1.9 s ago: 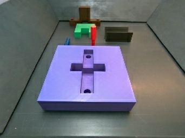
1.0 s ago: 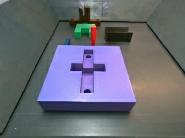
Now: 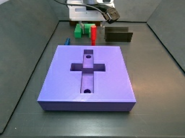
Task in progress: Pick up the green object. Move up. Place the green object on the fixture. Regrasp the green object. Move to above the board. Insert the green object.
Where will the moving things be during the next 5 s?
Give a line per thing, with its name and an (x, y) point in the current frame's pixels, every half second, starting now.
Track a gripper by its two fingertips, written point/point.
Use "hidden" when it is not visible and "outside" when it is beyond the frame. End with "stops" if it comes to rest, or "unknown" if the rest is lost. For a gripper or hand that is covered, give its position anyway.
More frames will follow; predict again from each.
green U-shaped block: (85, 30) (85, 30) (85, 30) (84, 28) (84, 29) (84, 23) (87, 20) (94, 18) (102, 17) (109, 16) (116, 18)
gripper: (100, 33)/(84, 33) (100, 35)/(84, 35) (95, 34)/(88, 34) (95, 33)/(88, 33) (94, 34)/(87, 33) (96, 29)/(89, 29) (97, 24)/(89, 24) (106, 18)/(98, 18) (114, 14)/(106, 15) (122, 16)/(113, 17) (129, 18)/(120, 18)

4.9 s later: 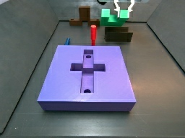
green U-shaped block: (114, 18) (122, 18) (122, 23) (122, 29) (121, 29) stops
gripper: (127, 18)/(118, 18) (136, 17)/(127, 18) (138, 24)/(129, 24) (135, 27)/(127, 28) (135, 27)/(126, 28) (139, 27)/(120, 29) (147, 16)/(127, 18) (148, 15)/(130, 18) (146, 13)/(128, 16) (144, 10)/(126, 15) (144, 14)/(125, 19)

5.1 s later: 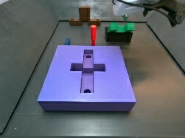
green U-shaped block: (120, 30) (120, 30) (120, 30) (120, 30) (120, 30) (120, 30) (120, 29) (120, 30) (119, 30) (123, 13) (125, 0)
gripper: (144, 15)/(125, 19) (143, 20)/(123, 22) (142, 25)/(123, 26) (141, 28)/(122, 29) (140, 28)/(122, 28) (138, 29)/(120, 29) (133, 30)/(125, 30) (132, 30)/(124, 30) (132, 30)/(124, 30) (137, 15)/(128, 15) outside

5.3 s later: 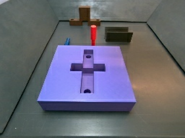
green U-shaped block: hidden hidden hidden hidden hidden (75, 1) (78, 12) (81, 27) (87, 37) (86, 44) (86, 50)
gripper: outside outside outside outside outside outside (102, 8)/(85, 6) (105, 24)/(90, 22) (110, 35)/(95, 34) (108, 43)/(94, 42) (106, 49)/(92, 48)

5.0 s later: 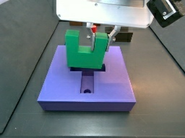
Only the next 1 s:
green U-shaped block: (86, 50) (88, 54) (90, 59)
gripper: (106, 49)/(92, 48) (105, 53)/(91, 53) (110, 57)/(96, 56)

